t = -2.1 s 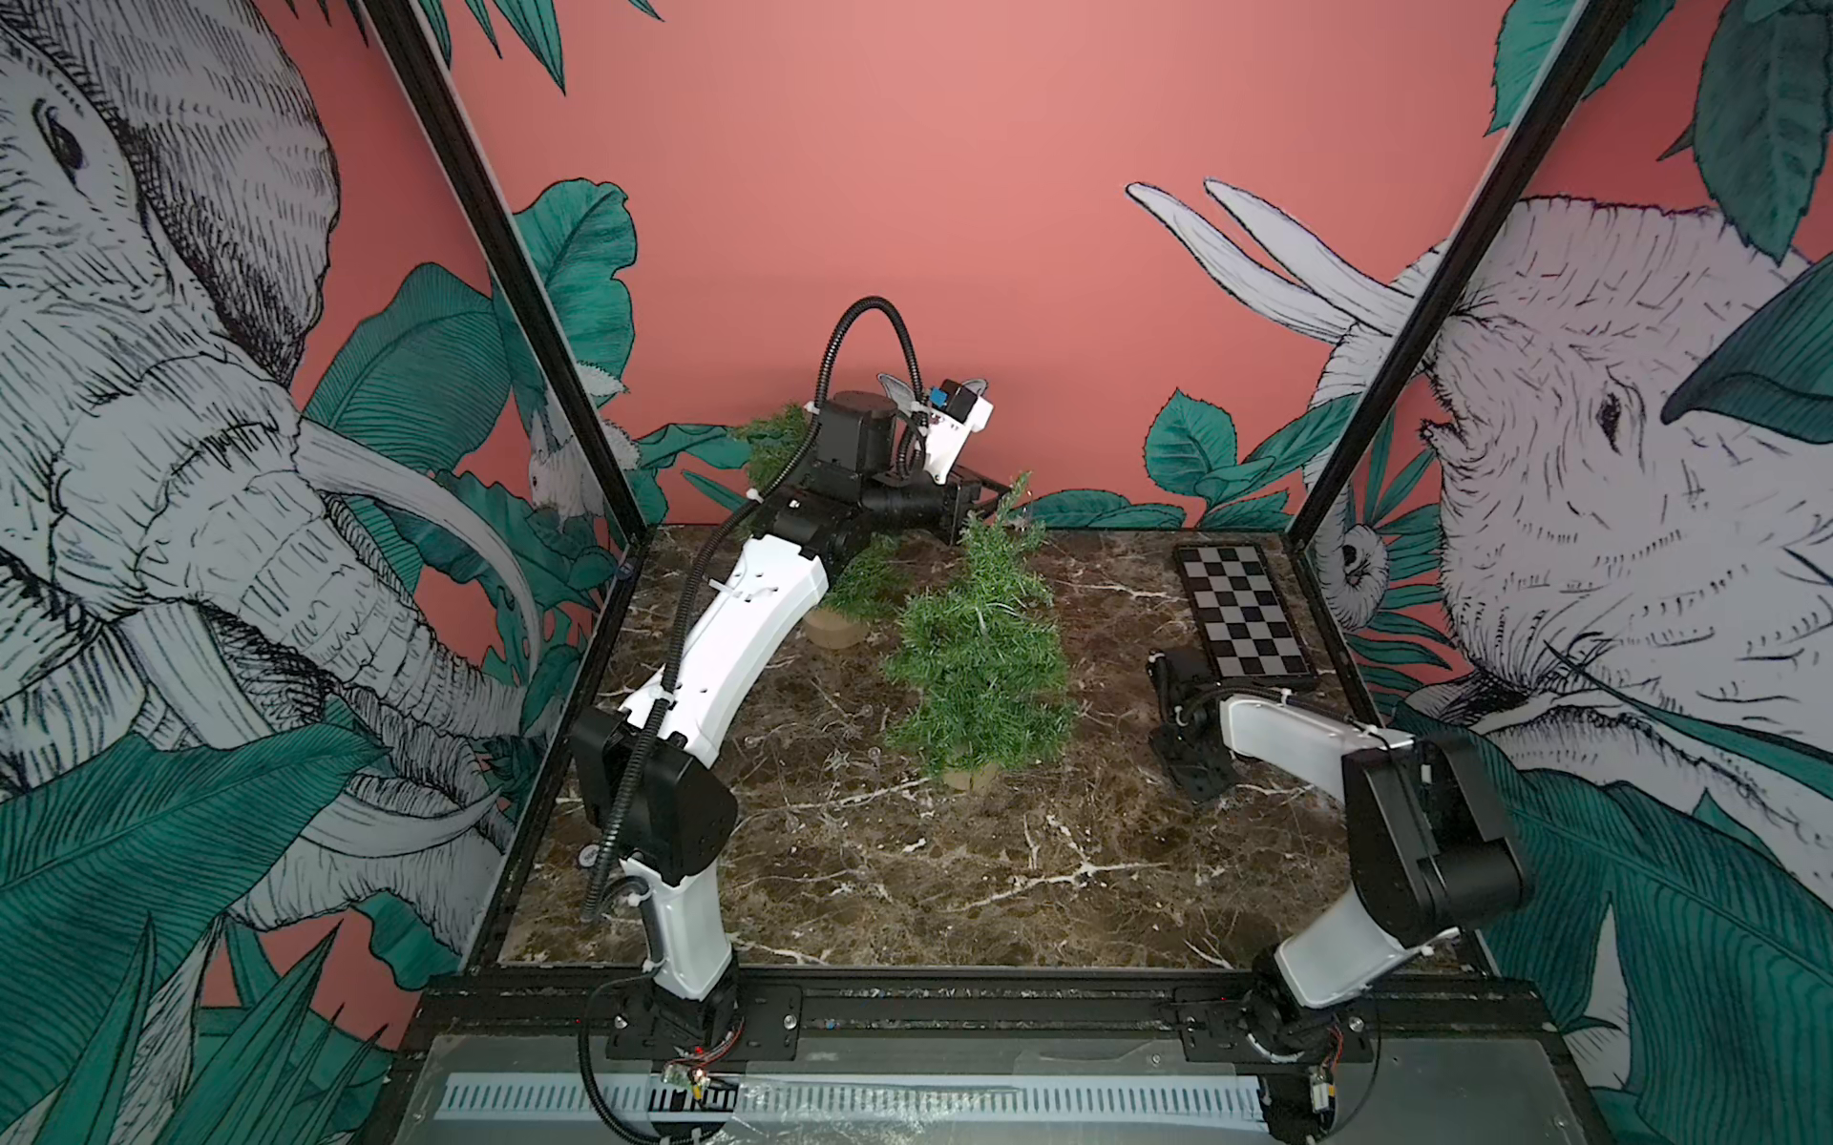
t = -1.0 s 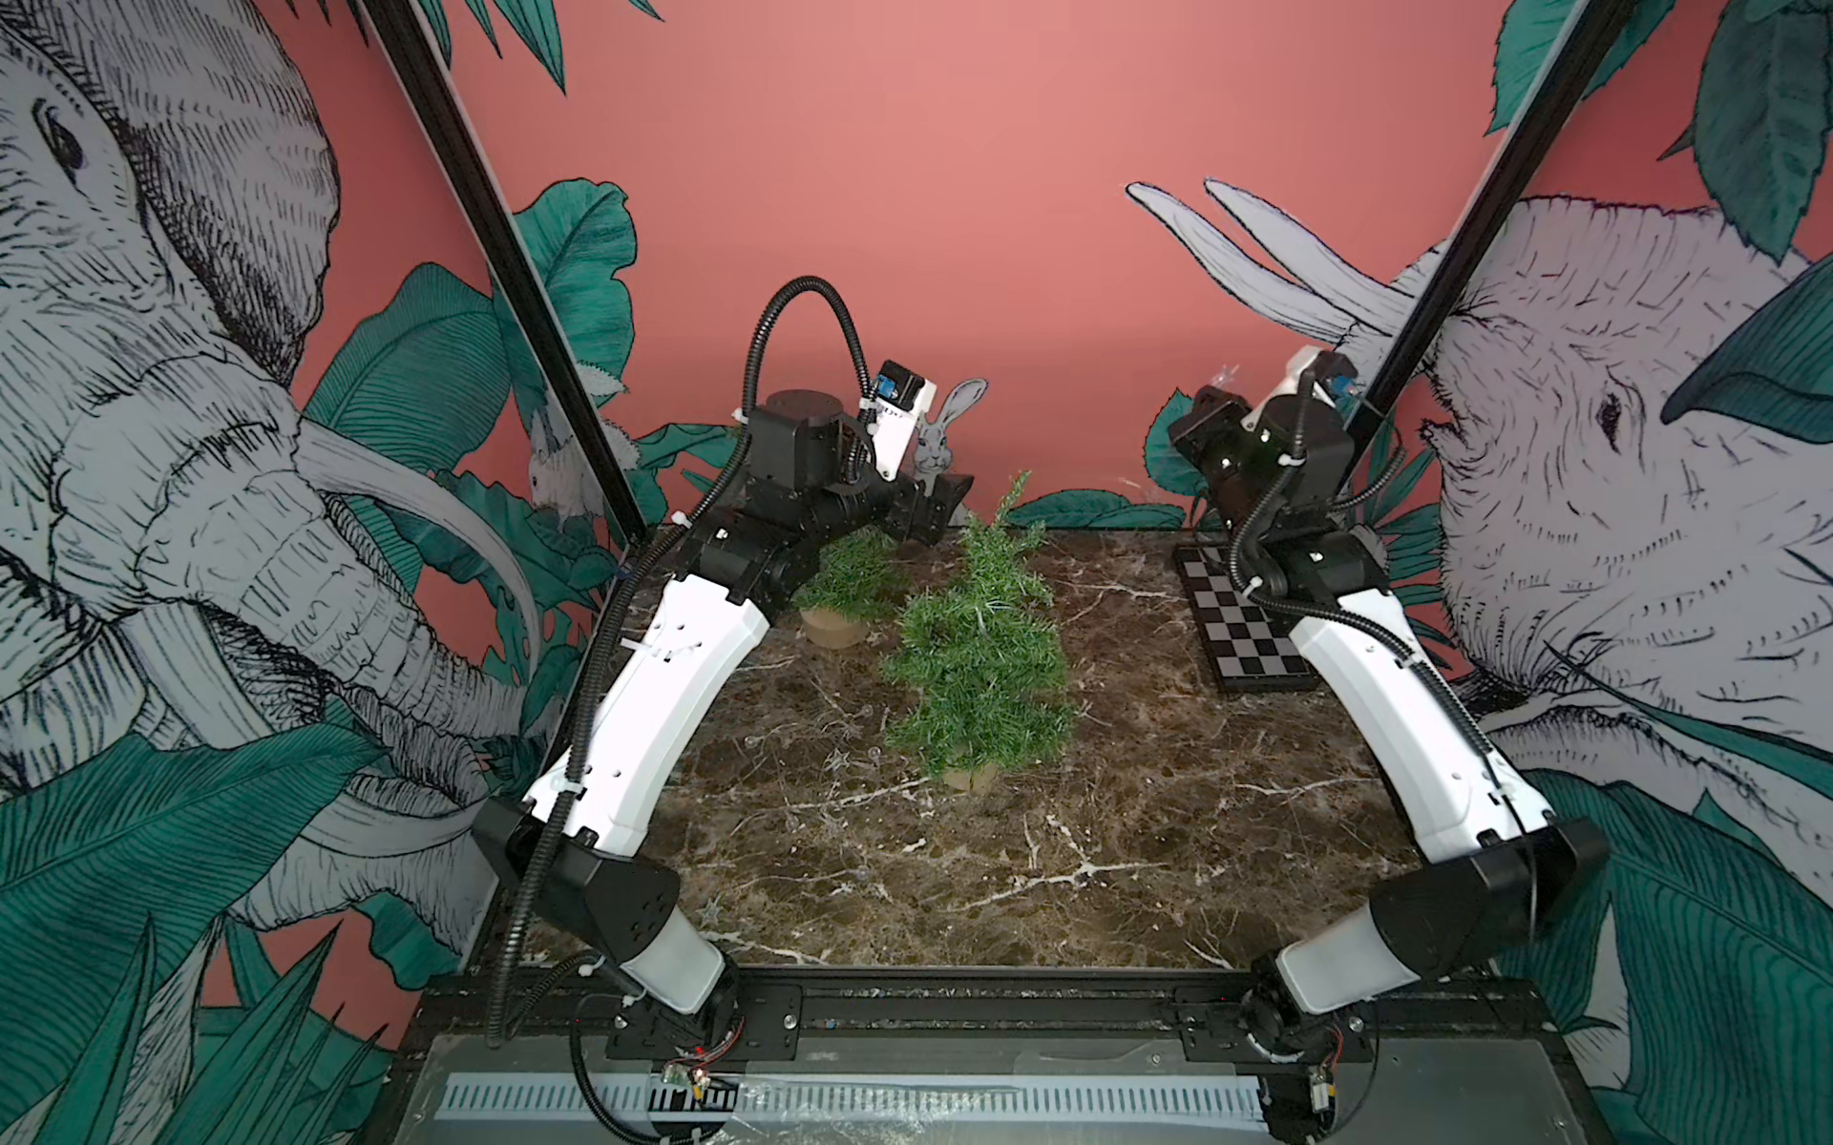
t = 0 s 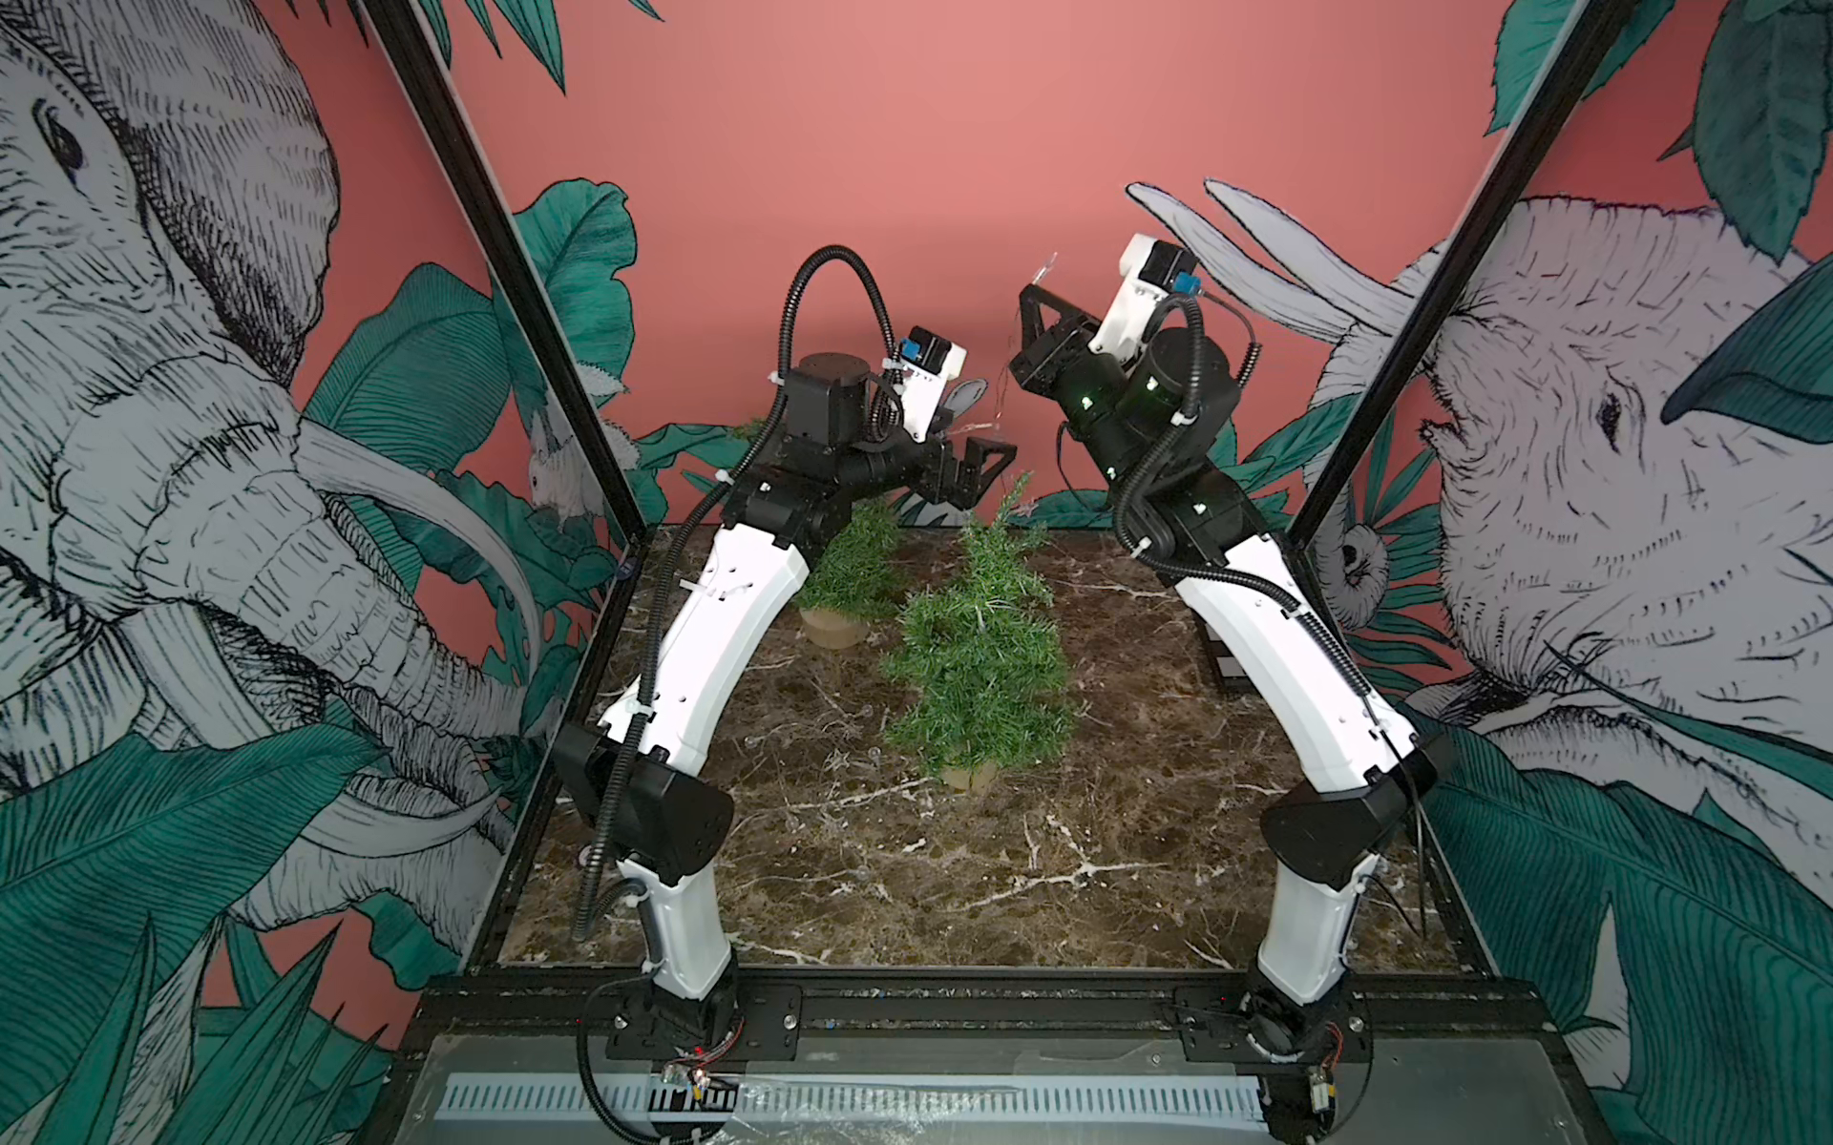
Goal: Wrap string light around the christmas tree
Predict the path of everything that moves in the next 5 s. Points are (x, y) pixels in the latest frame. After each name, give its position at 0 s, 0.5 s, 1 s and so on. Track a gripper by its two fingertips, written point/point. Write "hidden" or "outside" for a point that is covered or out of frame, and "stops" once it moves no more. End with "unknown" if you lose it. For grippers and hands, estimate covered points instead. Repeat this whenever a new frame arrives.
string light with stars: (1000, 510) (991, 504) (976, 493) (948, 471) (937, 474) (942, 510) (965, 558) (965, 581) (948, 601) (929, 607) (926, 603)
left gripper: (1017, 447)/(1005, 464) (1005, 438)/(1000, 452) (966, 419)/(963, 425) (918, 392)/(915, 397) (891, 413)/(888, 418) (891, 472)/(891, 478) (888, 492)/(888, 498) (902, 484)/(902, 489) stops
right gripper: (1025, 286)/(1031, 286) (1008, 283)/(1014, 283) (1010, 267)/(1016, 267) (978, 263)/(984, 263) (961, 288)/(967, 288) (971, 355)/(977, 355) (1020, 478)/(1025, 475) (1040, 547)/(1045, 544) (974, 644)/(980, 641) (912, 649)/(918, 646) (884, 638)/(890, 635)

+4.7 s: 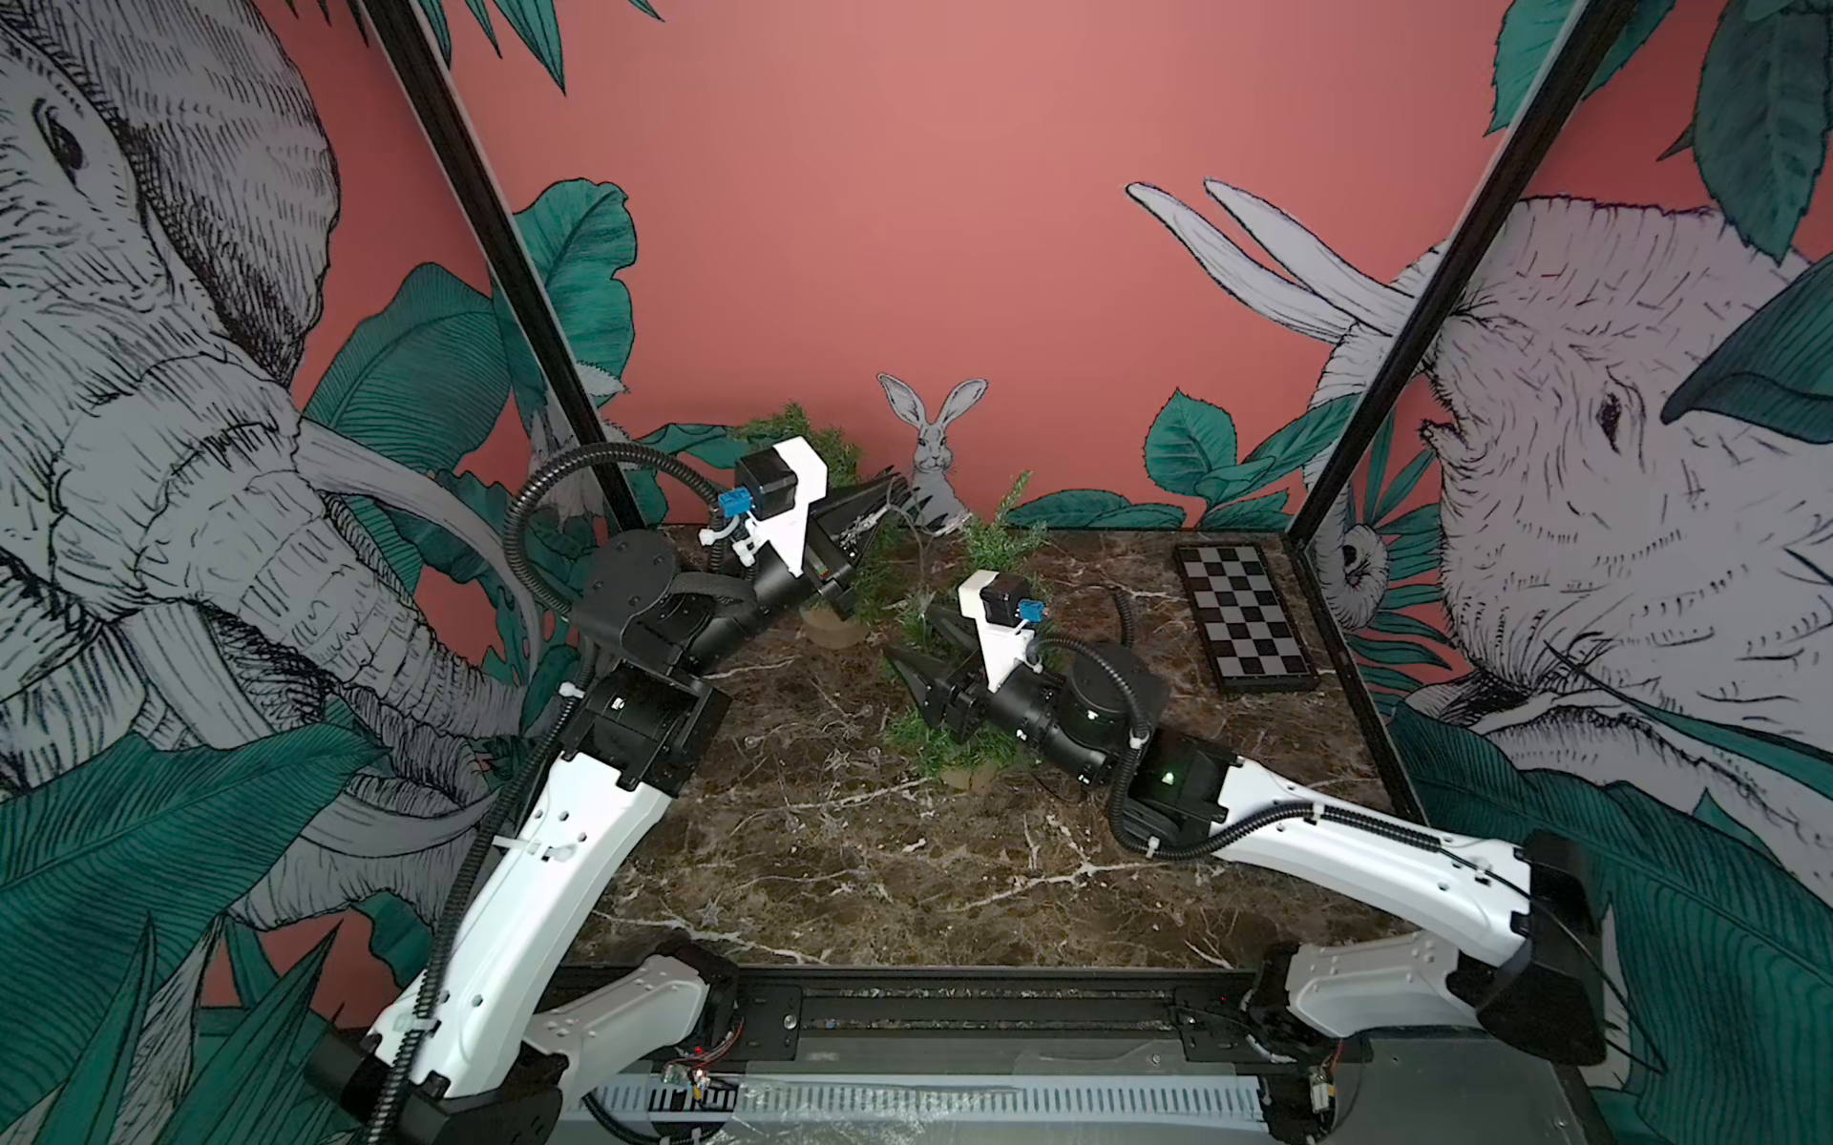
string light with stars: (922, 607) (928, 601) (937, 606) (954, 621) (966, 654) (998, 684) (1022, 690) (1025, 681) (1025, 658) (1025, 642) (1025, 633)
left gripper: (905, 472)/(905, 481) (897, 469)/(897, 478) (869, 456)/(872, 464) (888, 475)/(888, 484) (880, 596)/(880, 602) (945, 680)/(945, 686) (994, 709)/(991, 718) (971, 683)/(961, 698) (896, 583)/(887, 598) (892, 471)/(880, 483) (911, 421)/(899, 432)
right gripper: (882, 650)/(888, 647) (885, 630)/(891, 627) (939, 693)/(945, 690) (982, 713)/(988, 710) (1027, 713)/(1033, 710) (1099, 706)/(1104, 703) (1158, 700)/(1164, 697) (1194, 638)/(1199, 635) (1172, 552)/(1178, 549) (1157, 506)/(1162, 505) (1140, 481)/(1146, 481)

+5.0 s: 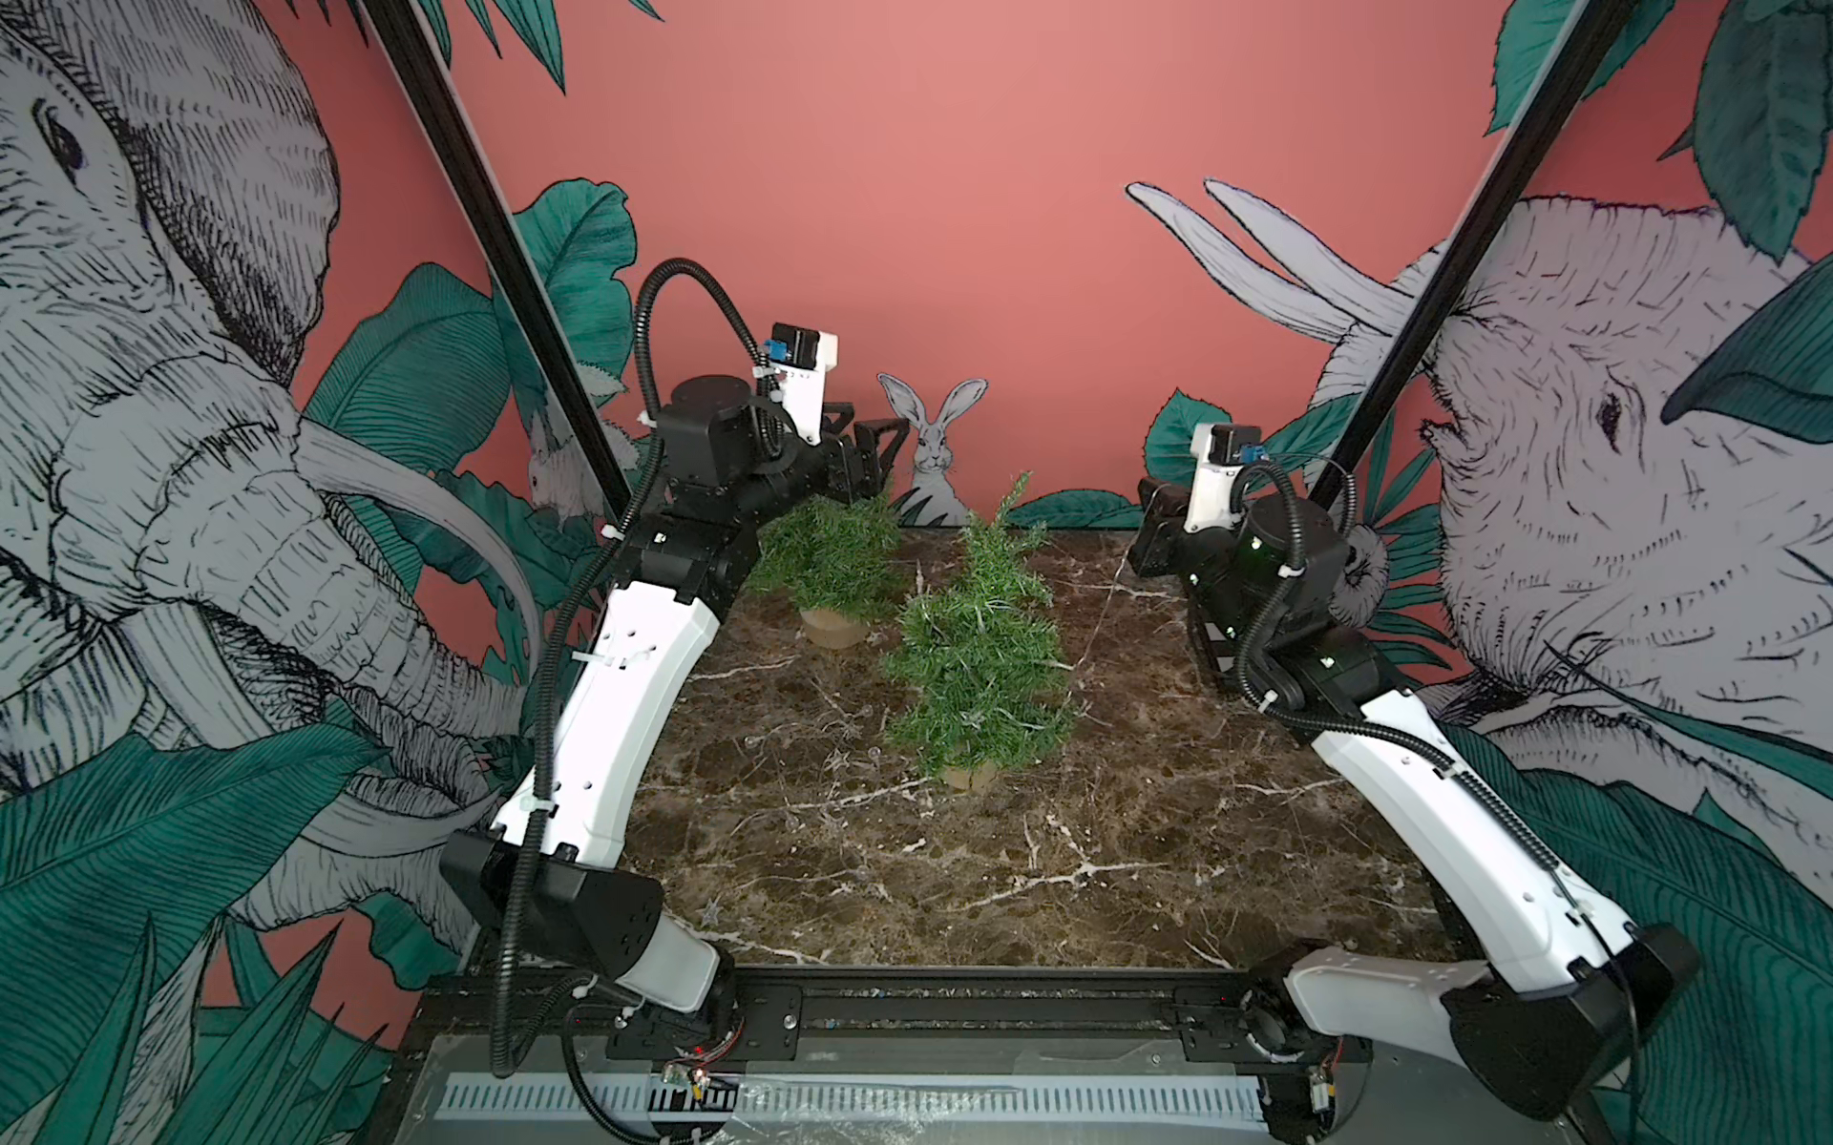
string light with stars: (1025, 633) (1020, 627) (1010, 613) (1005, 601) (1002, 595) (1002, 595) (1000, 593) (1000, 593) (997, 590) (982, 594) (970, 598)
left gripper: (911, 421)/(899, 432) (948, 415)/(942, 429) (979, 435)/(995, 455) (994, 435)/(1022, 469) (1017, 455)/(1017, 484) (1017, 455)/(1017, 481) (1014, 461)/(1017, 478) (1011, 469)/(1014, 475) (1005, 464)/(1005, 472) (966, 466)/(966, 474) (937, 471)/(937, 480)
right gripper: (1140, 481)/(1146, 481) (1123, 469)/(1128, 469) (1076, 446)/(1082, 444) (1051, 415)/(1057, 412) (1037, 404)/(1042, 401) (1034, 404)/(1040, 401) (1025, 395)/(1031, 392) (1025, 398)/(1031, 395) (1034, 427)/(1051, 421) (1057, 463)/(1088, 458) (1094, 506)/(1133, 500)

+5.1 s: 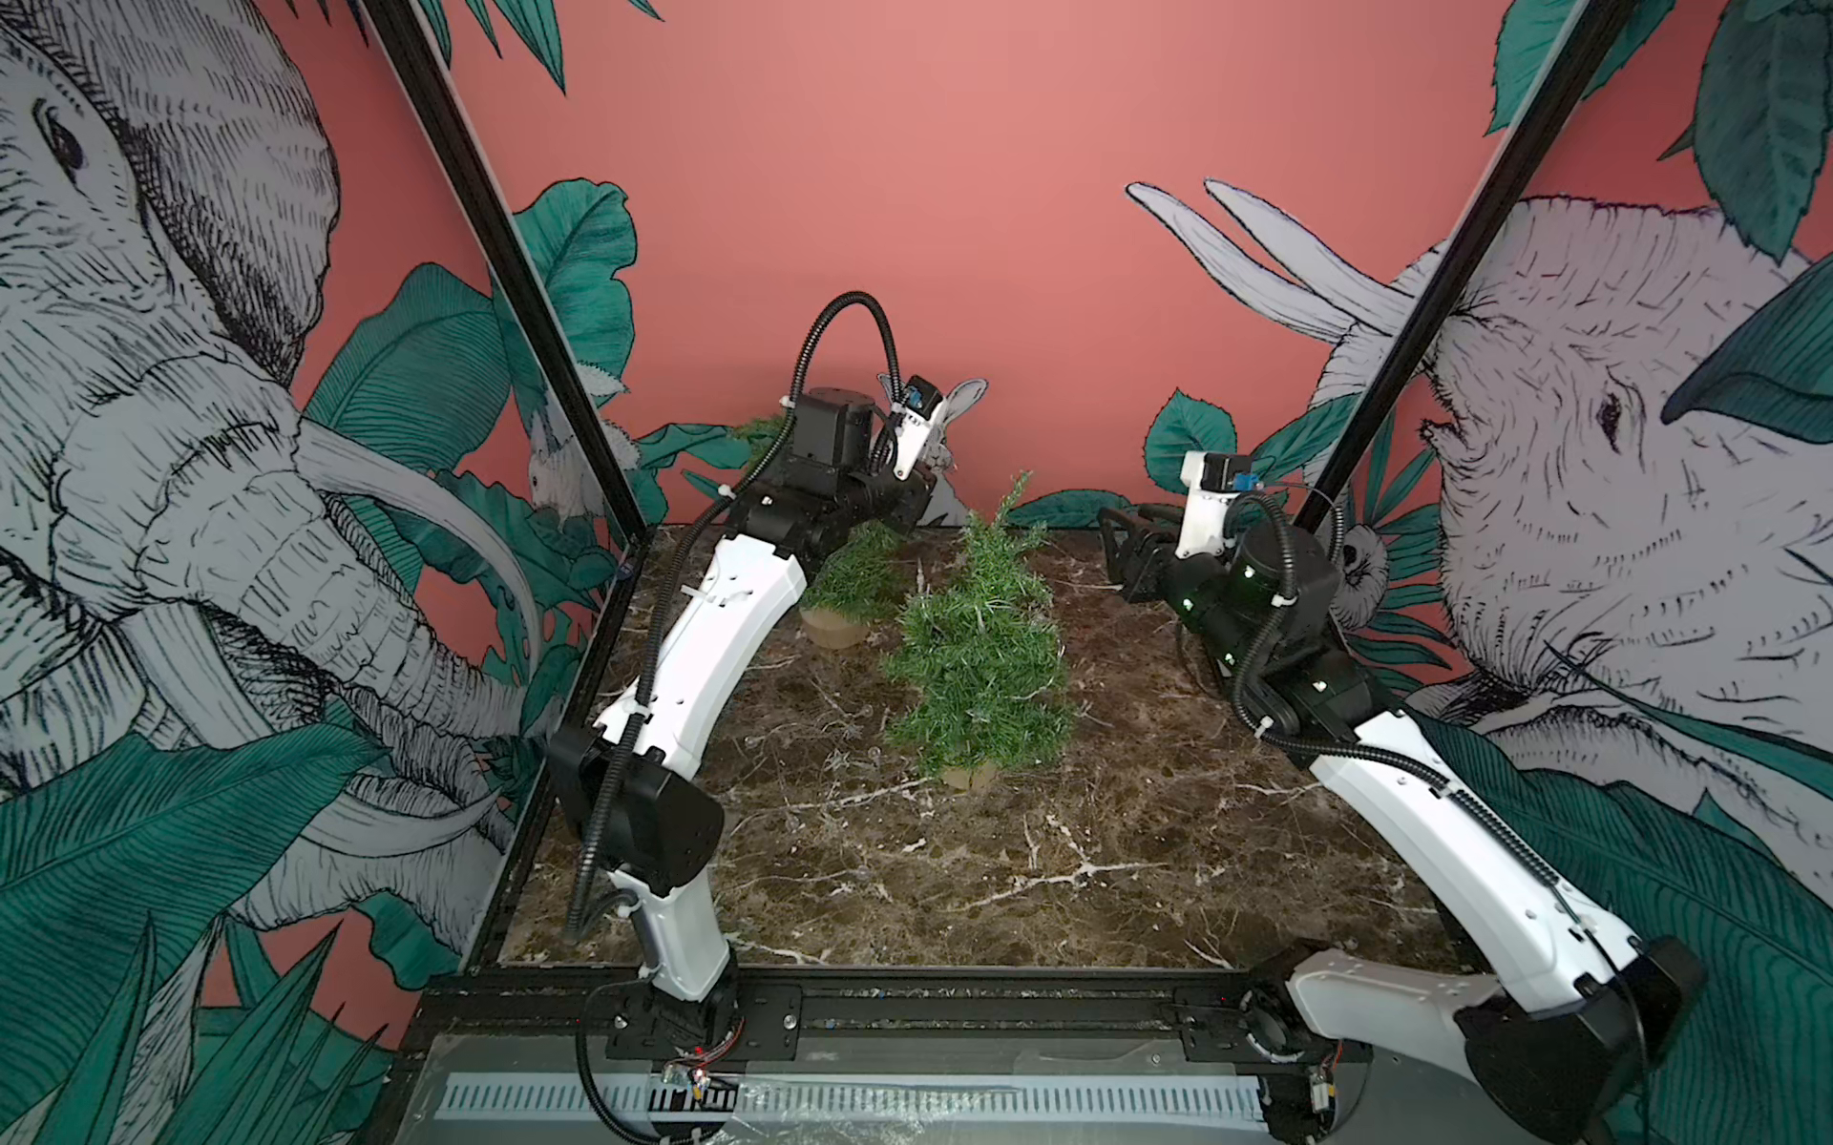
string light with stars: (968, 598) (959, 607) (949, 615) (947, 626) (961, 642) (974, 649) stops
left gripper: (934, 472)/(934, 481) (905, 498)/(905, 507) (854, 566)/(854, 574) (837, 638)/(837, 647) (894, 721)/(894, 730) (949, 757)/(949, 765) (960, 760)/(962, 774) (952, 759)/(961, 780) (903, 752)/(925, 768) (858, 723)/(887, 733) (849, 712)/(878, 718)
right gripper: (1100, 512)/(1140, 507) (1105, 530)/(1149, 530) (1104, 540)/(1146, 540) (1093, 562)/(1136, 558) (1099, 576)/(1140, 570) (1107, 589)/(1149, 583) (1113, 598)/(1154, 592) (1121, 608)/(1162, 601) (1145, 623)/(1186, 611) (1144, 589)/(1186, 571) (1063, 543)/(1116, 524)

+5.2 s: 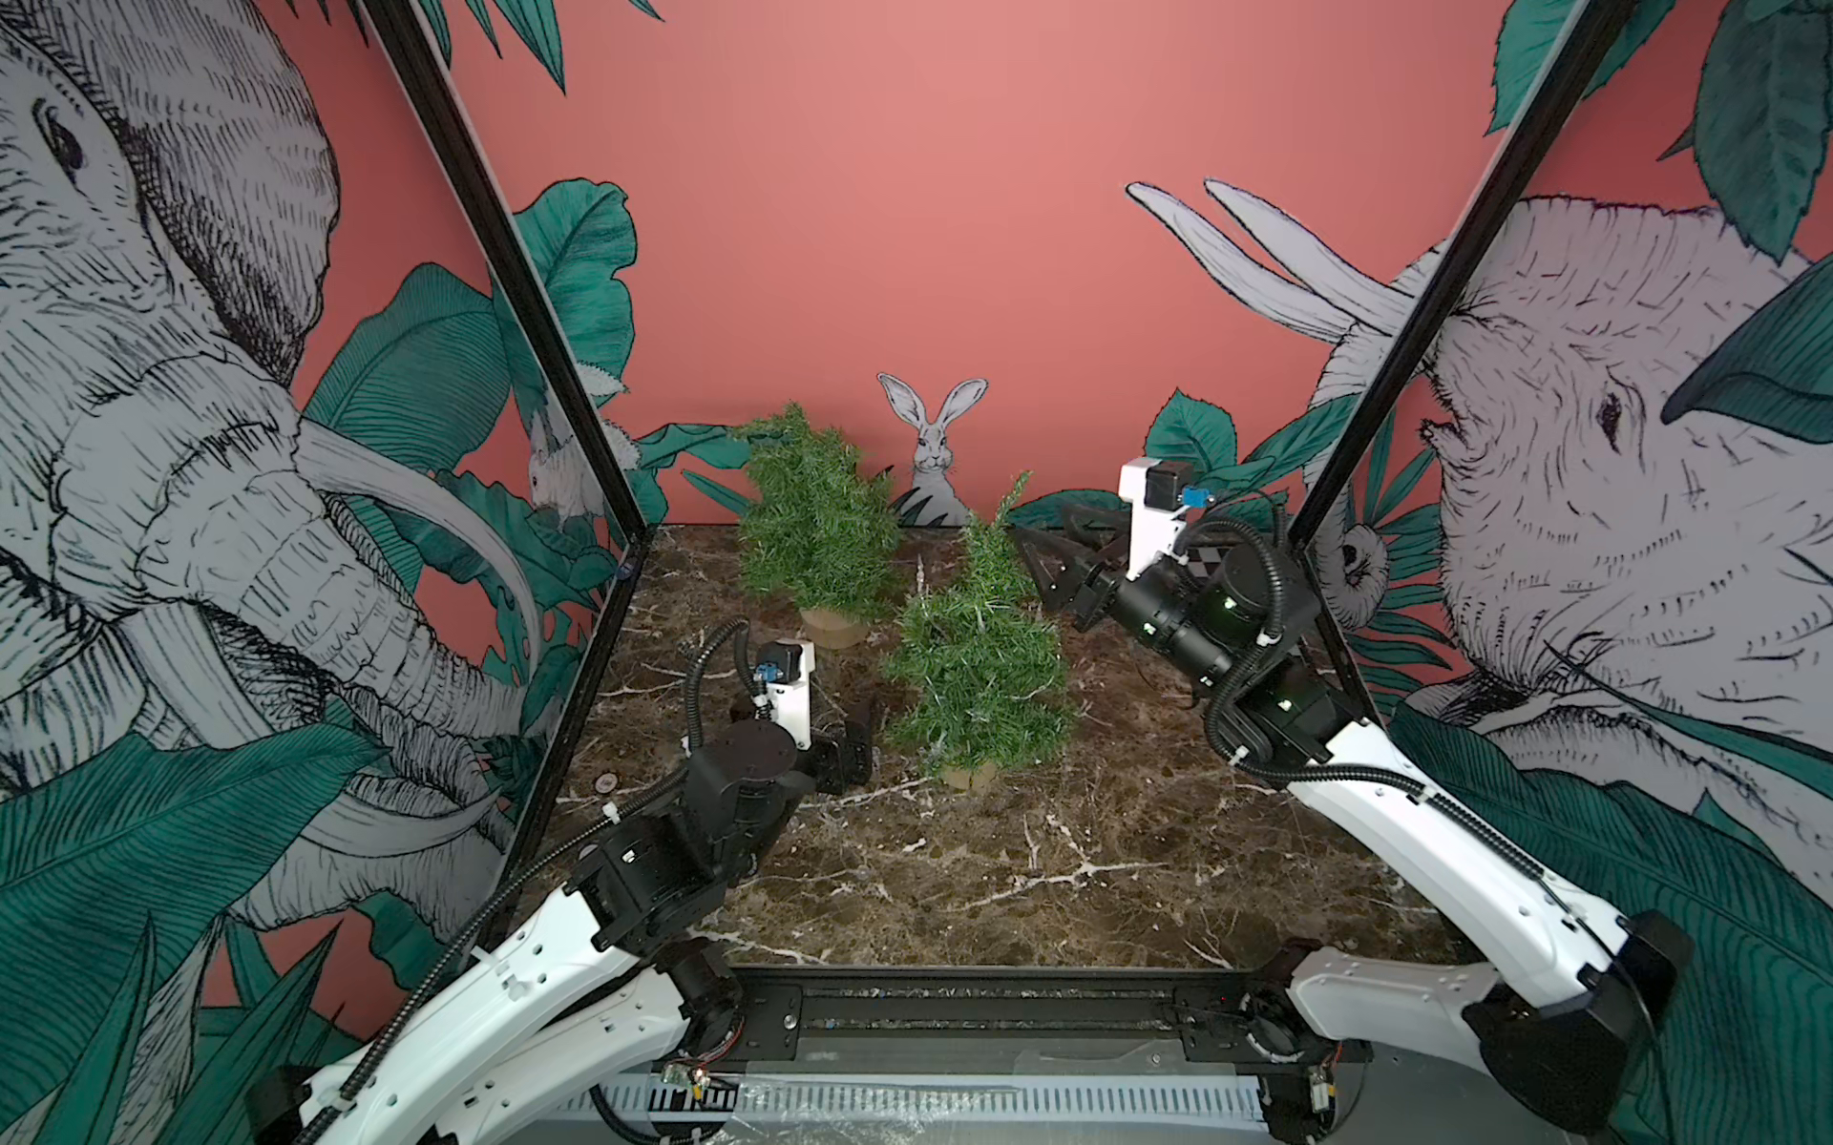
string light with stars: (977, 650) (978, 648) (985, 641) (1003, 623) (1066, 562) (1107, 527) stops
small christmas tree: (982, 653) (985, 650) (993, 642) (1012, 623) (1073, 562) (1110, 527) stops
left gripper: (848, 716)/(876, 718) (841, 717)/(869, 717) (837, 713)/(864, 710) (833, 706)/(859, 699) (829, 688)/(855, 674) (827, 677)/(852, 660) (831, 663)/(854, 646) (865, 633)/(890, 625) (844, 533)/(867, 532) (779, 412)/(802, 409) (793, 406)/(816, 429)
right gripper: (1008, 530)/(1068, 512) (966, 564)/(1016, 535) (993, 553)/(1023, 535) (1027, 532)/(1041, 524) (1091, 475)/(1106, 469) (1138, 442)/(1152, 436) (1141, 440)/(1158, 436) (1165, 405)/(1198, 412) (1186, 478)/(1223, 493) (1146, 670)/(1186, 681) (1120, 701)/(1160, 707)

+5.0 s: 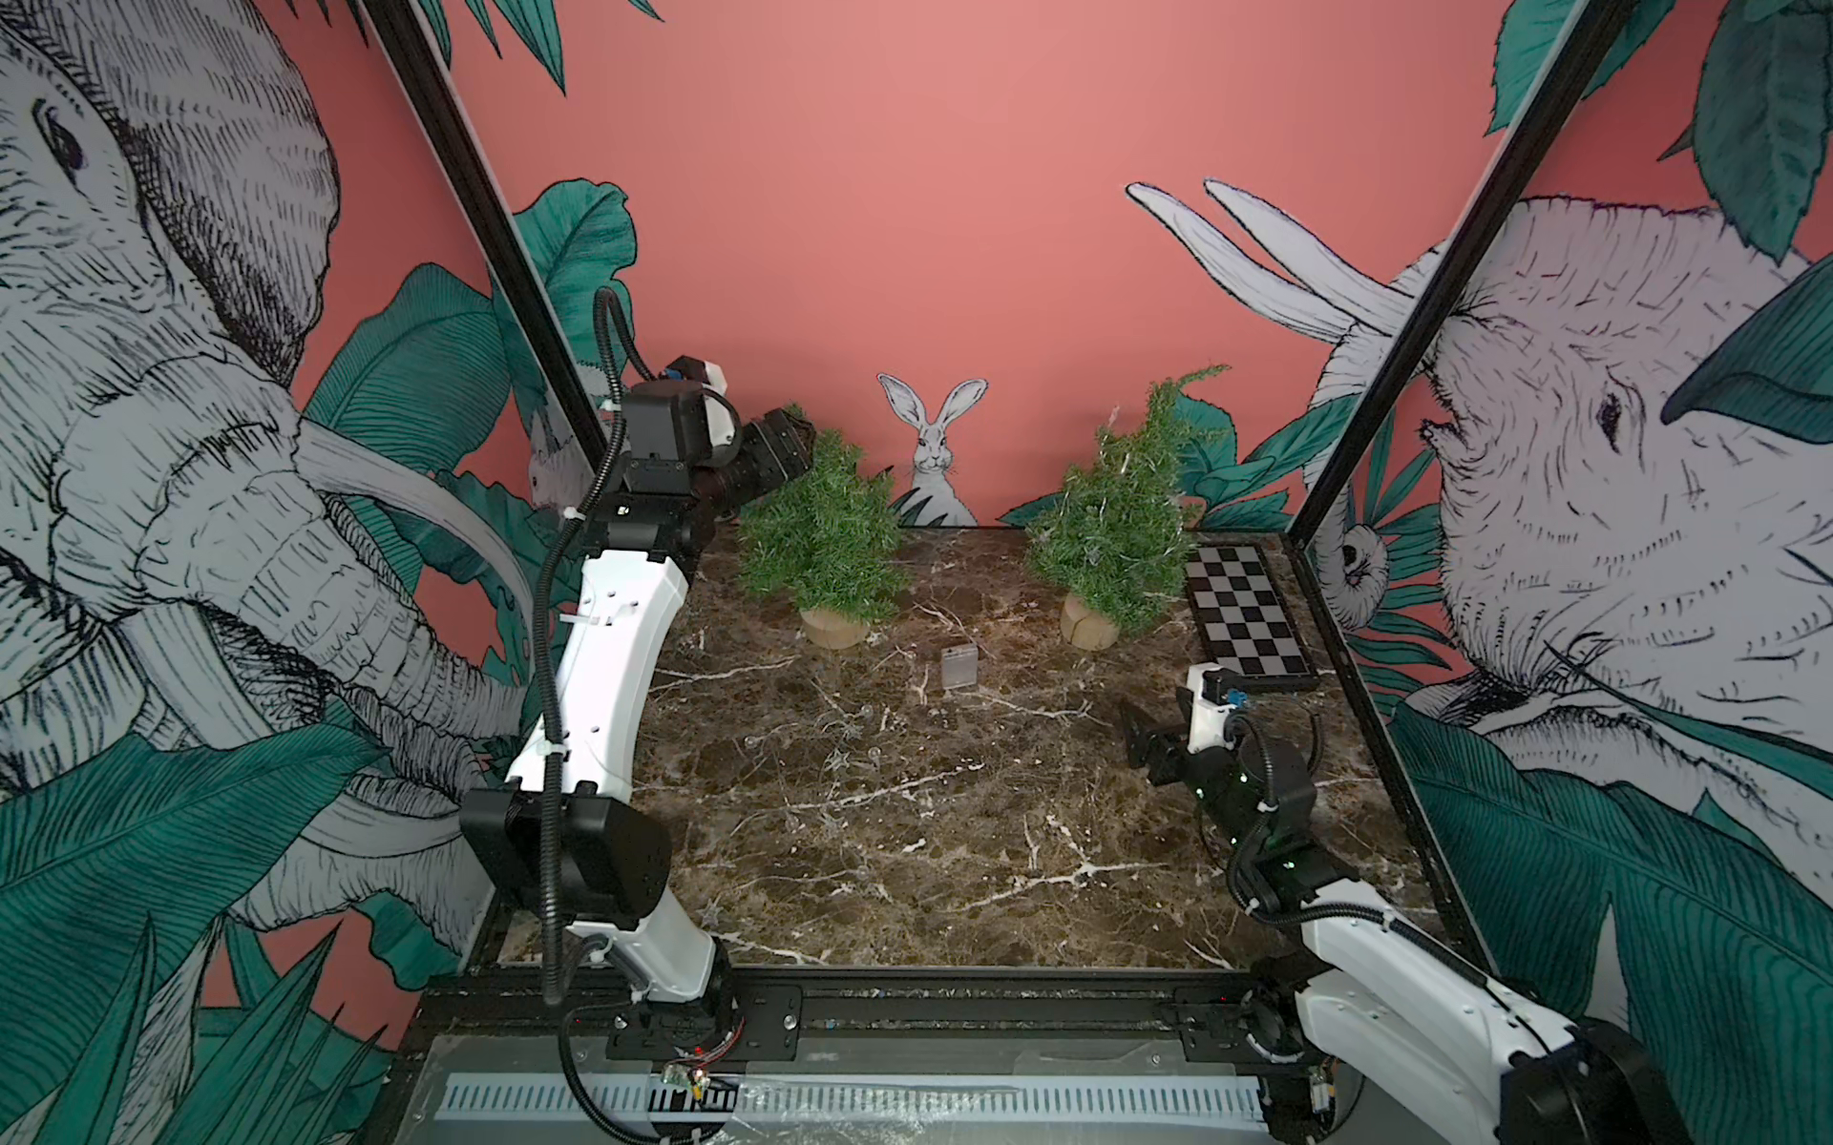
small christmas tree: (819, 530) (819, 530) (816, 524) (814, 520) (815, 519) (821, 515) (827, 506) (839, 530) (884, 602) (962, 678) (998, 687)
left gripper: (793, 406)/(816, 429) (819, 404)/(842, 421) (812, 407)/(829, 421) (808, 408)/(823, 419) (810, 403)/(824, 415) (811, 395)/(825, 406) (806, 388)/(820, 399) (812, 408)/(824, 419) (857, 462)/(862, 473) (945, 552)/(948, 561) (986, 567)/(989, 577)
right gripper: (1120, 701)/(1160, 707) (1117, 701)/(1157, 707) (1121, 703)/(1161, 707) (1124, 704)/(1164, 707) (1127, 704)/(1167, 707) (1128, 705)/(1169, 707) (1128, 706)/(1169, 705) (1130, 695)/(1170, 695) (1140, 676)/(1179, 682) (1166, 676)/(1203, 687) (1171, 676)/(1208, 685)

